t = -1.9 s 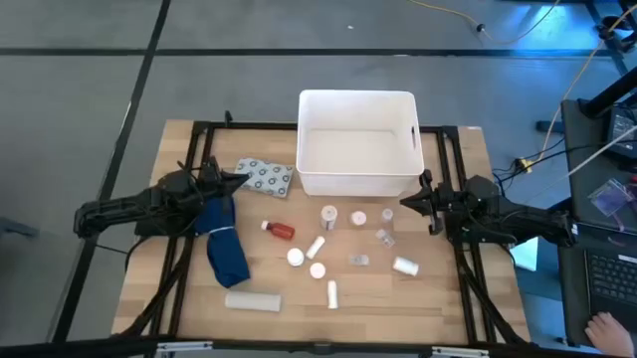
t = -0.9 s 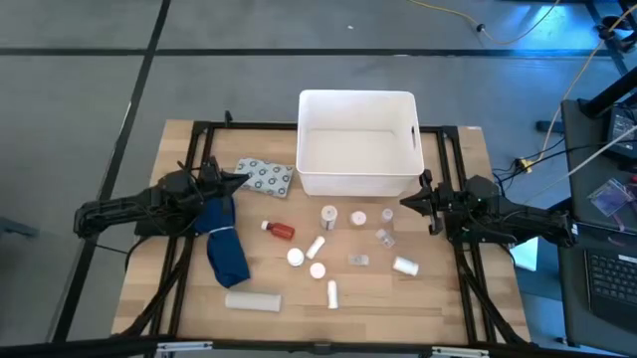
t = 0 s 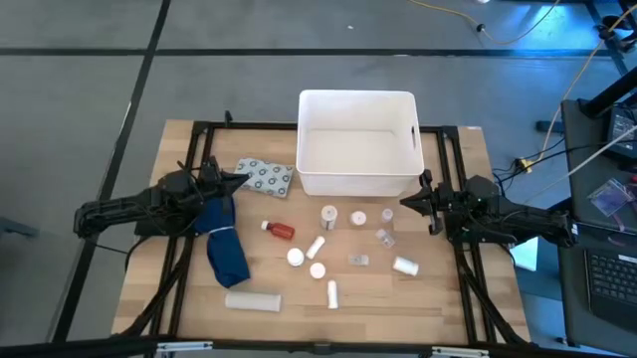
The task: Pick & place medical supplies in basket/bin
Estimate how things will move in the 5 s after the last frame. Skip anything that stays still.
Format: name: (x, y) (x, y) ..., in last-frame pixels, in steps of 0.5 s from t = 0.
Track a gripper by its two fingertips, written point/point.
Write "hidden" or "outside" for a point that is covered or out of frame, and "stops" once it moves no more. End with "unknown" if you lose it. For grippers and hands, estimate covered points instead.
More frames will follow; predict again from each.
robot's right gripper: (400, 202)/(399, 201) (400, 202)/(399, 201) (399, 200)/(399, 199) (399, 196)/(399, 195) (399, 196)/(399, 196) (399, 196)/(399, 196) (399, 196)/(399, 196) (400, 198)/(398, 193) (425, 197)/(418, 183) (413, 201)/(409, 187) (401, 207)/(407, 194)

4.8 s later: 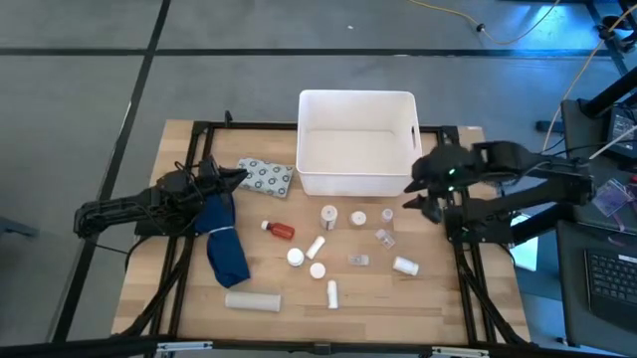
robot's right gripper: (402, 206)/(404, 192) (397, 209)/(407, 198) (377, 228)/(386, 217) (376, 232)/(387, 221) (379, 225)/(394, 214) (381, 214)/(399, 206) (379, 218)/(397, 210) (384, 219)/(401, 211) (377, 217)/(394, 212) (371, 217)/(386, 211) (372, 224)/(379, 219)

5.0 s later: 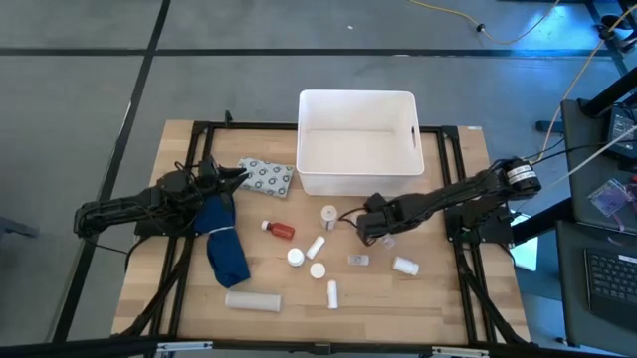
small clear vial with white cap: hidden (364, 201) (364, 111) hidden hidden hidden hidden hidden hidden hidden (353, 137)
robot's right gripper: (372, 224)/(379, 219) (365, 191)/(370, 185) (364, 111)/(371, 106) (363, 124)/(370, 120) (351, 131)/(357, 128) (348, 133)/(356, 128) (348, 134)/(357, 129) (347, 135)/(355, 130) (347, 136)/(355, 131) (346, 136)/(356, 131) (345, 127)/(358, 120)

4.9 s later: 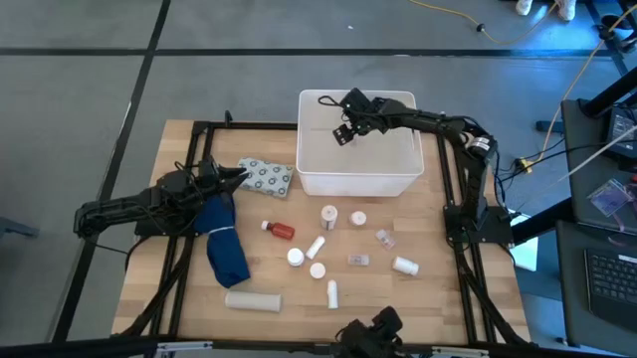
clear plastic bottle: (385, 239) (385, 239) (385, 239) hidden hidden hidden (385, 239) hidden (365, 196) (349, 139) (332, 91)
robot's right gripper: (344, 132)/(357, 125) (346, 134)/(355, 122) (383, 205)/(388, 190) (388, 236)/(397, 221) (381, 243)/(391, 228) (378, 244)/(388, 230) (376, 241)/(383, 231) (376, 236)/(380, 230) (360, 210)/(365, 203) (344, 118)/(350, 110) (320, 93)/(326, 85)

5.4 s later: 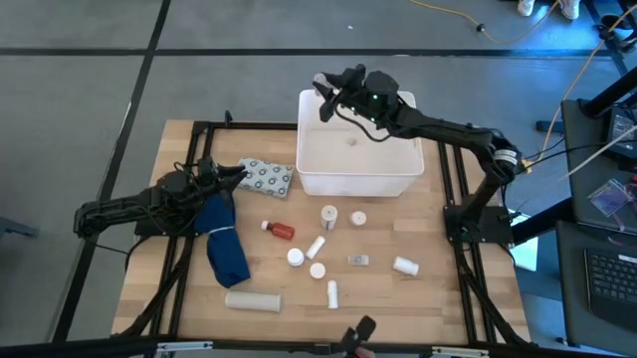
clear plastic bottle: (320, 84) (327, 100) (330, 110) (330, 121) (331, 122) (332, 122) (333, 123) hidden hidden hidden hidden
robot's right gripper: (313, 82)/(319, 76) (321, 99)/(327, 93) (324, 108)/(330, 104) (323, 119)/(329, 115) (324, 118)/(331, 114) (324, 118)/(331, 114) (324, 119)/(332, 114) (322, 118)/(330, 113) (316, 107)/(321, 99) (338, 167)/(336, 156) (394, 228)/(396, 218)

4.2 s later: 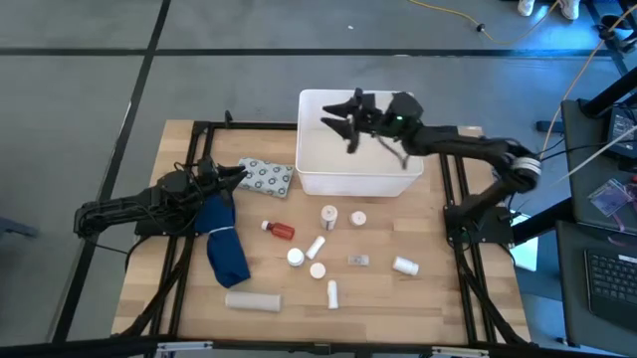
robot's right gripper: (322, 118)/(324, 108) (361, 199)/(360, 190) (402, 236)/(405, 227) (408, 251)/(415, 235) (405, 250)/(410, 229) (416, 266)/(421, 247) (418, 269)/(419, 249) (419, 278)/(415, 258) (418, 278)/(414, 258) (412, 274)/(410, 255) (409, 274)/(409, 256)

